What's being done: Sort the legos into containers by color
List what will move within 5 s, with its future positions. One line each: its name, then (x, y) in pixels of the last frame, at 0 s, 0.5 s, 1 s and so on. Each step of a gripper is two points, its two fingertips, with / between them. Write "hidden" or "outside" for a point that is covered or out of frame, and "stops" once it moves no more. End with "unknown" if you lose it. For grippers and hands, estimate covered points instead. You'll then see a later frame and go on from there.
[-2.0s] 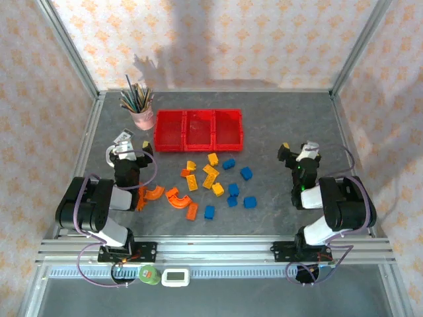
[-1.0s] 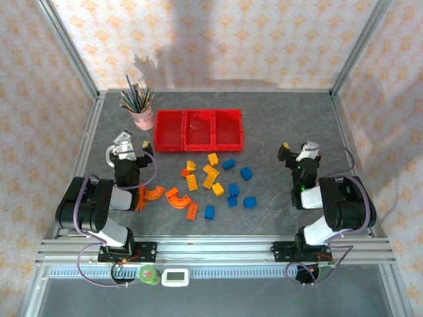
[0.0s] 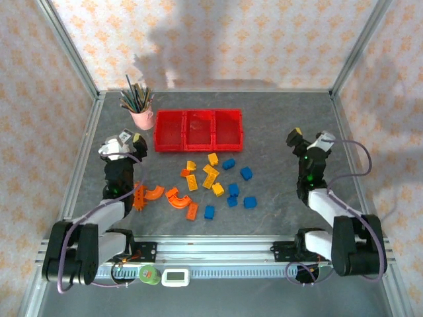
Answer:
small yellow lego brick: (213, 159) (213, 159) (213, 159) (213, 159) hidden hidden hidden hidden hidden hidden (166, 139)
blue lego brick: (229, 164) (229, 164) (229, 164) (229, 164) (229, 164) (231, 166) (233, 171) stops
robot's left gripper: (112, 142)/(136, 134) (115, 145)/(134, 133) (152, 149)/(172, 143) (190, 156)/(209, 154) (203, 157)/(221, 157) (204, 158)/(218, 157) (207, 158)/(214, 158) (206, 157)/(212, 157) (182, 140)/(189, 139) (164, 128)/(170, 126) (162, 123)/(174, 121)
robot's right gripper: (299, 130)/(319, 141) (288, 134)/(306, 147) (255, 144)/(275, 152) (238, 159)/(259, 164) (239, 160)/(259, 165) (240, 160)/(260, 165) (240, 160)/(260, 165) (240, 163)/(260, 167) (226, 157)/(245, 160) (220, 150)/(239, 153) (218, 144)/(238, 148)

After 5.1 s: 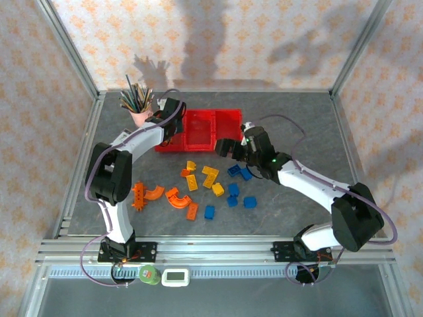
long yellow lego brick: (192, 182) (192, 182) hidden hidden hidden hidden hidden hidden (174, 132) hidden (174, 131)
robot's left gripper: (162, 124)/(174, 123) (175, 149)/(190, 147) (184, 180)/(202, 177) (184, 184)/(199, 182) (188, 184)/(195, 183) (188, 174)/(195, 173) (164, 140)/(171, 138) (163, 126)/(169, 124) (165, 124)/(176, 122) (170, 134)/(183, 132) (183, 155)/(198, 155)
robot's right gripper: (218, 145)/(238, 148) (221, 161)/(241, 163) (222, 174)/(241, 174) (222, 173)/(241, 173) (222, 173)/(241, 173) (221, 166)/(240, 166) (213, 153)/(232, 155) (210, 150)/(229, 153) (209, 147)/(229, 150) (212, 155)/(231, 157) (218, 168)/(236, 170)

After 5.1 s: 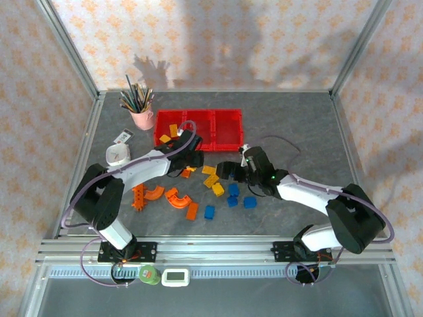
sloped yellow lego brick: (191, 166) hidden hidden hidden hidden hidden hidden hidden (169, 124) stops
robot's left gripper: (183, 157)/(198, 157) (185, 163)/(196, 164) (187, 163)/(194, 164) (183, 152)/(189, 151) (168, 120)/(174, 119) (168, 117)/(178, 115) (167, 126)/(179, 123) (190, 163)/(204, 163) (202, 174)/(218, 174) (208, 176)/(223, 178) (209, 175)/(219, 176)
robot's right gripper: (218, 169)/(236, 171) (218, 168)/(236, 171) (218, 168)/(236, 171) (216, 160)/(234, 162) (208, 148)/(227, 152) (208, 145)/(227, 150) (212, 147)/(232, 151) (227, 165)/(246, 169) (232, 169)/(251, 173) stops

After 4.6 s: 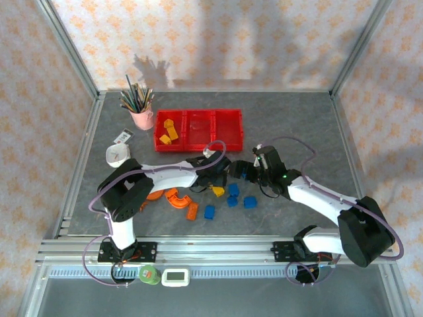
long yellow lego brick: (212, 182) (213, 182) (206, 174) hidden hidden hidden hidden (171, 128) stops
robot's left gripper: (207, 176)/(221, 178) (209, 176)/(218, 177) (207, 173)/(213, 174) (177, 140)/(183, 139) (165, 121)/(171, 119) (162, 122)/(175, 119) (181, 145)/(196, 142) (195, 167)/(212, 162) (200, 174)/(217, 169) (208, 166)/(224, 162) (207, 167)/(218, 165)
robot's right gripper: (232, 169)/(251, 173) (232, 169)/(251, 173) (231, 168)/(250, 172) (216, 160)/(234, 162) (213, 152)/(232, 155) (215, 149)/(234, 153) (228, 157)/(248, 161) (237, 165)/(256, 169) (240, 165)/(259, 169) stops

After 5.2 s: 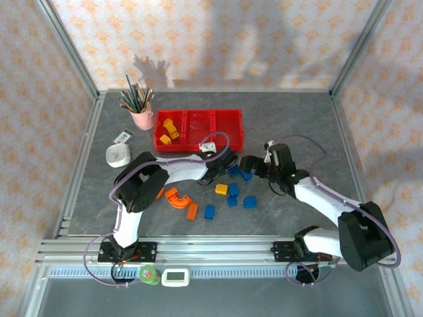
robot's left gripper: (206, 168)/(215, 166) (207, 168)/(214, 167) (202, 168)/(208, 167) (177, 146)/(184, 144) (163, 121)/(169, 120) (164, 120)/(176, 118) (188, 147)/(202, 146) (207, 174)/(223, 175) (212, 181)/(228, 184) stops
robot's right gripper: (243, 162)/(262, 167) (242, 162)/(261, 167) (239, 159)/(258, 162) (226, 160)/(244, 162) (218, 151)/(237, 154) (218, 149)/(236, 152) (234, 156)/(253, 161) (245, 172)/(264, 179) (247, 174)/(265, 182) stops

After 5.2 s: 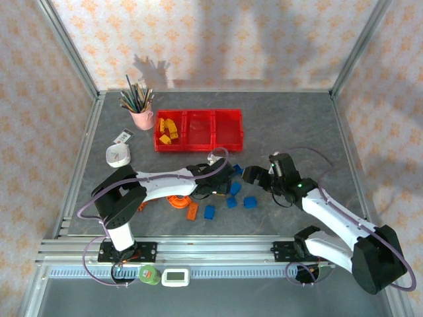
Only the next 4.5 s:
small yellow lego brick: (221, 190) (221, 191) (220, 192) hidden hidden hidden hidden (175, 139) hidden (174, 140)
robot's left gripper: (213, 182)/(225, 184) (213, 183)/(227, 185) (214, 184)/(229, 186) (211, 188)/(223, 189) (208, 189)/(218, 190) (173, 138)/(183, 136) (159, 122)/(174, 119) (163, 128)/(180, 125) (176, 161)/(196, 157) (173, 168)/(194, 162)
robot's right gripper: (246, 175)/(265, 182) (246, 175)/(265, 182) (246, 175)/(265, 182) (246, 175)/(265, 182) (246, 174)/(265, 181) (226, 161)/(245, 165) (223, 153)/(242, 158) (230, 155)/(251, 157) (222, 159)/(242, 158) (222, 165)/(239, 162)

